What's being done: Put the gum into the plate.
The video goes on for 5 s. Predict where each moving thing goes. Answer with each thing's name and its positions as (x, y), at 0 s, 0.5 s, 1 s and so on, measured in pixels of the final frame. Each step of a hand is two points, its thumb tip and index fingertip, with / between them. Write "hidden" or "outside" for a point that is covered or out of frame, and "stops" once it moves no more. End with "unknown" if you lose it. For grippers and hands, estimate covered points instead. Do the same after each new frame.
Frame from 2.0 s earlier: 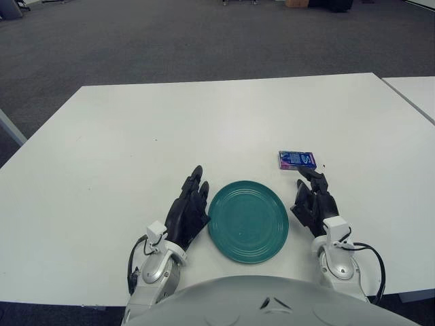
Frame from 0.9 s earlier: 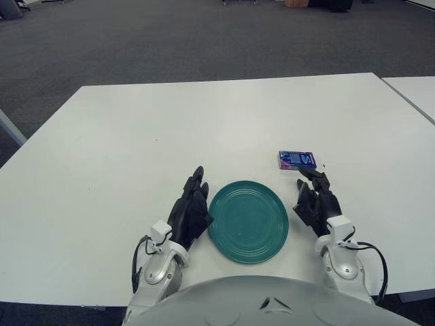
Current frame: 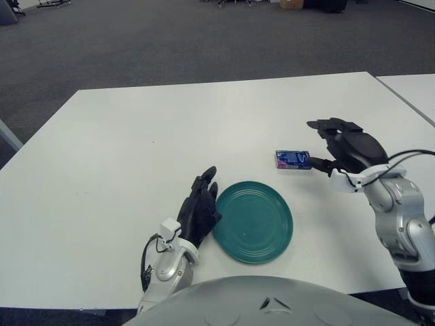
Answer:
right robot hand: (307, 160)/(307, 123) (292, 170)/(284, 132) (290, 179)/(279, 145) (285, 179)/(276, 148) (282, 176)/(276, 147) (279, 171)/(276, 143) (279, 169)/(278, 143) (277, 168)/(277, 142) (275, 168)/(272, 143) (278, 170)/(274, 145) (278, 167)/(276, 145)

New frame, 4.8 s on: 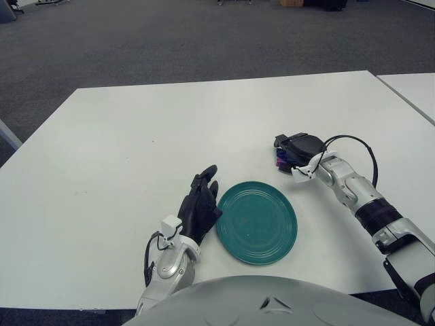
blue gum pack: (293, 157) (293, 153) (291, 151) (290, 149) (290, 146) (290, 138) (289, 133) (281, 140) (275, 157) (269, 175) (266, 192)
left robot hand: (205, 187)/(216, 165) (205, 185)/(215, 163) (205, 181)/(214, 157) (205, 176)/(214, 152) (204, 175)/(212, 151) (203, 176)/(211, 152) (202, 177)/(211, 153) (202, 177)/(211, 152) (200, 176)/(207, 152) stops
right robot hand: (279, 168)/(275, 145) (278, 166)/(276, 145) (276, 163)/(275, 142) (274, 161)/(275, 140) (274, 158)/(274, 137) (275, 152)/(274, 130) (274, 148)/(271, 125) (268, 158)/(260, 134) (267, 176)/(252, 154) (265, 193)/(245, 175) (260, 204)/(246, 201)

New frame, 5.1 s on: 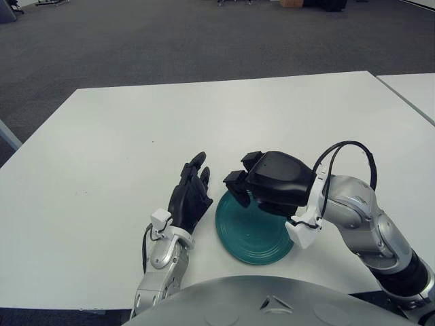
blue gum pack: (265, 196) (259, 199) (253, 203) (247, 207) (247, 206) (246, 205) (244, 203) (236, 199) stops
left robot hand: (196, 177)/(204, 152) (196, 176)/(203, 151) (195, 176)/(201, 149) (194, 176)/(200, 148) (196, 176)/(201, 149) (198, 176)/(202, 150) (199, 177)/(202, 151) (197, 177)/(201, 151) (197, 178)/(202, 153) (192, 188)/(200, 163) (188, 198)/(196, 170)
right robot hand: (259, 206)/(246, 206) (254, 215)/(236, 202) (249, 223)/(226, 198) (243, 232)/(216, 194) (251, 209)/(229, 170) (259, 186)/(242, 146) (271, 165)/(257, 127) (297, 151)/(280, 132) (309, 160)/(291, 147) (312, 170)/(295, 158) (301, 175)/(286, 159)

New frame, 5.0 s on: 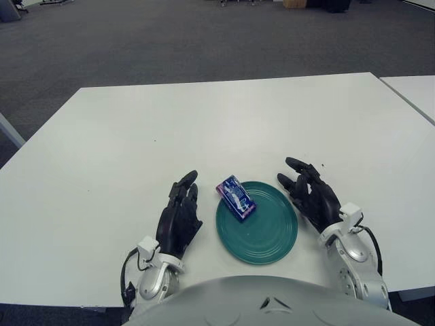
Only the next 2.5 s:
left robot hand: (188, 198)/(196, 170) (187, 202)/(196, 175) (188, 204)/(196, 177) (190, 207)/(199, 179) stops
right robot hand: (301, 175)/(286, 159) (298, 178)/(282, 160) (294, 181)/(281, 161) stops

